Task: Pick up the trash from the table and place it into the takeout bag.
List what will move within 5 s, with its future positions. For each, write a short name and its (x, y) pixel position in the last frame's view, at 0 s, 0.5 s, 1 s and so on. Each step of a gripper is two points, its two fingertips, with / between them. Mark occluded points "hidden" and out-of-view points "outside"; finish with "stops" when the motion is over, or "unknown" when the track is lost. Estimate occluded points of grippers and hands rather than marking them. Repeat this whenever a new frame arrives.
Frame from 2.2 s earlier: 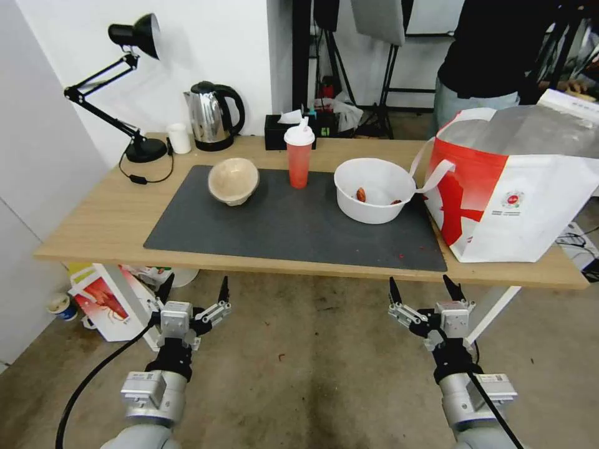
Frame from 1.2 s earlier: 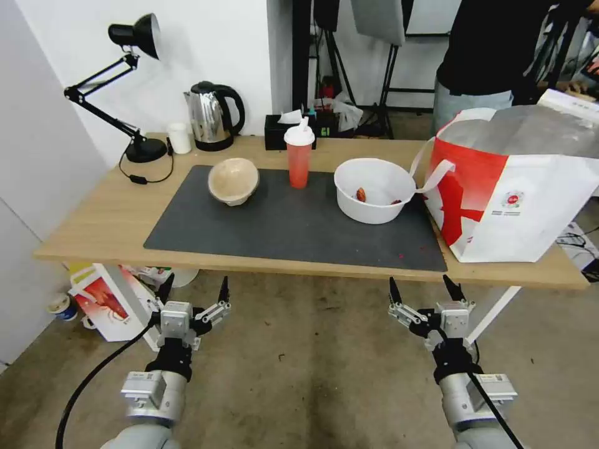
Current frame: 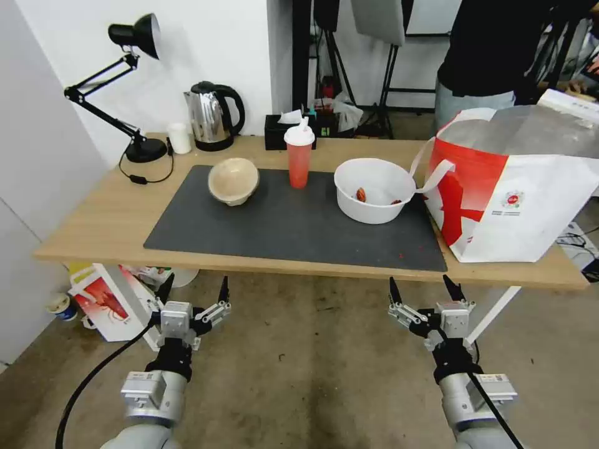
robot's left gripper: (175, 276)/(226, 278) (175, 276)/(226, 278) (175, 276)/(226, 278) (181, 281)/(230, 283) (224, 320)/(267, 321) (211, 308)/(257, 310) (191, 285)/(243, 286) (184, 281)/(235, 276) stops
robot's right gripper: (443, 276)/(391, 278) (443, 276)/(391, 278) (443, 276)/(391, 278) (442, 276)/(390, 278) (402, 289)/(358, 298) (412, 280)/(365, 292) (420, 262)/(369, 276) (433, 254)/(380, 266) (429, 214)/(377, 230) (418, 147)/(371, 164) (370, 148)/(333, 156)

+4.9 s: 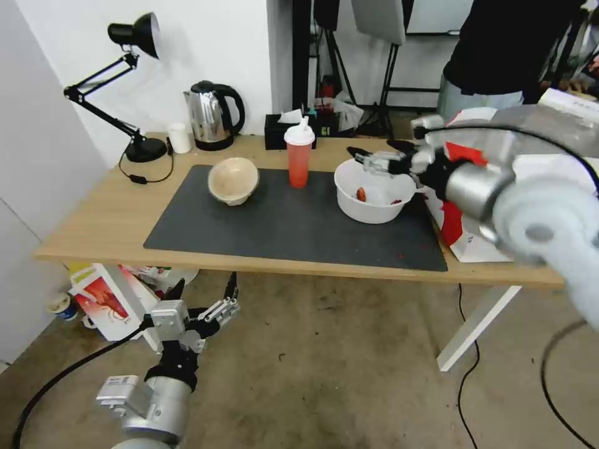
robot's right gripper: (379, 143)/(342, 150) (351, 153)/(315, 163) (357, 160)/(320, 171) (352, 173)/(317, 182) (354, 175)/(320, 185) (354, 175)/(320, 184) (356, 177)/(323, 186) (359, 185)/(326, 195) (360, 190)/(327, 199) (366, 194)/(333, 203) (366, 194)/(333, 203)

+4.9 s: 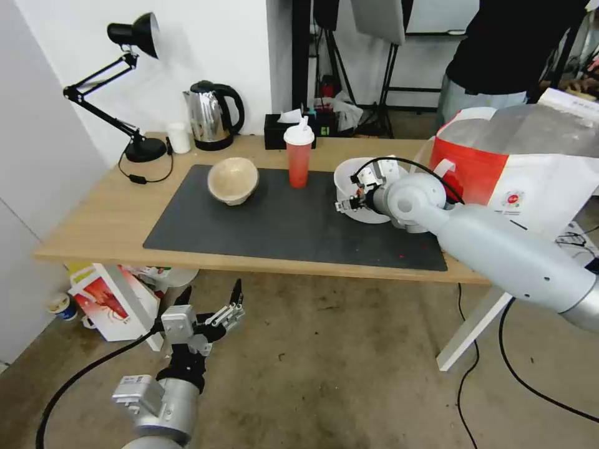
white plastic takeout bowl: (374, 191) (376, 191) (383, 191) (383, 191) (369, 177) (359, 151) (361, 110) (374, 79) (413, 65) (463, 77) (500, 98)
robot's right gripper: (366, 194)/(333, 203) (357, 196)/(341, 201) (349, 195)/(349, 195) (348, 194)/(347, 194) (331, 167)/(331, 167) (326, 134)/(326, 134) (327, 99)/(326, 99) (342, 54)/(342, 54) (383, 38)/(382, 38) (438, 56)/(438, 56) (478, 70)/(478, 70)

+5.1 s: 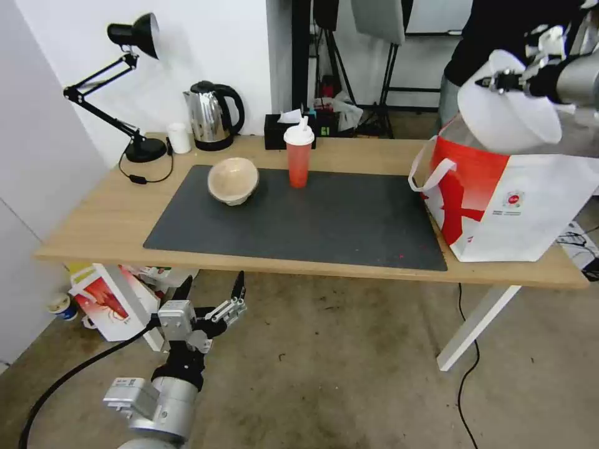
white plastic takeout bowl: (509, 104) (501, 136) (491, 150) (482, 156) (478, 157) (475, 157) stops
robot's right gripper: (479, 81)/(479, 81) (473, 117)/(473, 117) (457, 127)/(457, 127) (446, 134)/(446, 134) (439, 131)/(438, 131) (434, 129)/(434, 129) (449, 131)/(436, 130) (476, 127)/(439, 127) (490, 120)/(447, 120) (509, 53)/(456, 56) (475, 61)/(414, 70)

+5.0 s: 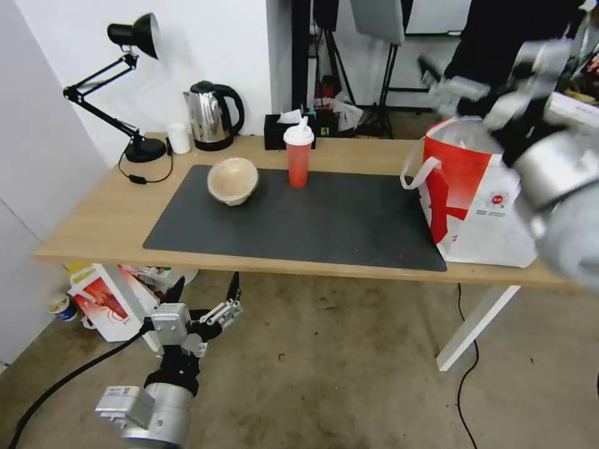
robot's left gripper: (186, 279)/(237, 275) (182, 280)/(233, 274) (184, 279)/(235, 274) (185, 279)/(236, 274) (185, 278)/(236, 274) (184, 279)/(235, 274) (183, 278)/(234, 273) (183, 277)/(234, 273) (180, 277)/(232, 272) (178, 277)/(229, 271) (175, 275)/(226, 269)
robot's right gripper: (478, 55)/(417, 64) (460, 113)/(397, 122) (471, 184)/(403, 190) (479, 261)/(415, 256) (472, 295)/(411, 288) (457, 298)/(398, 294) (458, 297)/(399, 293) (429, 278)/(374, 281) (393, 220)/(342, 236) (351, 179)/(311, 195) (333, 164)/(295, 177)

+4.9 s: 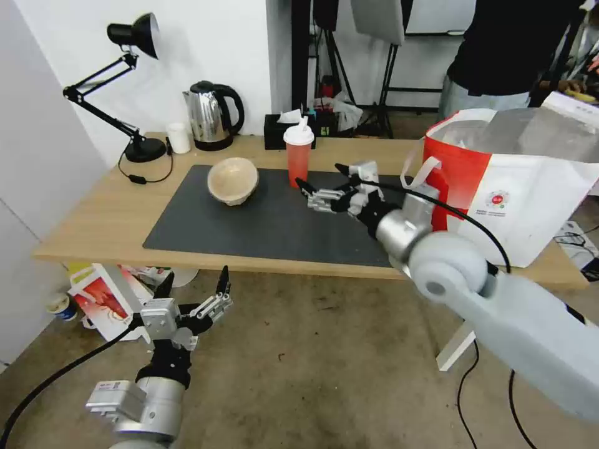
red cup with white lid: (299, 154) (299, 154) (299, 154) (299, 154) (299, 154) (299, 154) (299, 154) (299, 154) (301, 152) (309, 143) (351, 107)
robot's right gripper: (335, 165)/(297, 179) (334, 158)/(297, 169) (343, 147)/(307, 157) (326, 145)/(294, 148) (322, 149)/(291, 152) (313, 150)/(283, 153) (312, 148)/(282, 152) (313, 146)/(284, 149) (308, 149)/(289, 150) (304, 149)/(297, 149) (320, 118)/(318, 119)

